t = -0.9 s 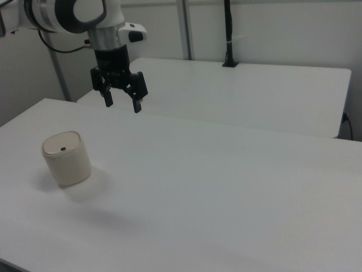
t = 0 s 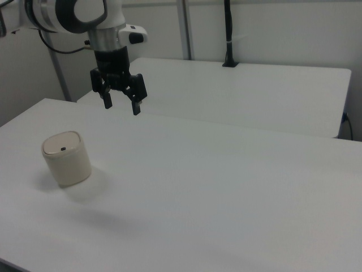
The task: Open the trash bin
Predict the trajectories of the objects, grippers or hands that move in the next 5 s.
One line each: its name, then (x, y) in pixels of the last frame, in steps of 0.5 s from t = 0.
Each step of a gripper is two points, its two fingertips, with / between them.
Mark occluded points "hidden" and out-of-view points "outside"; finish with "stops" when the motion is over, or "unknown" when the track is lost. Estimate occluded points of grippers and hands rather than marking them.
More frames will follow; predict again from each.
cream trash bin lid: (61, 143) (61, 143) (61, 143) (61, 143) (61, 143) (61, 143) (61, 143) (60, 140) (57, 131) (54, 124) (54, 124)
gripper: (137, 114)/(111, 108) (136, 114)/(110, 109) (131, 117)/(115, 113) (122, 118)/(118, 117) (98, 121)/(96, 120) (71, 131)/(69, 132) (66, 146)/(64, 147) (66, 149)/(64, 149) (68, 138)/(67, 138) (106, 121)/(99, 122) (142, 111)/(115, 108)

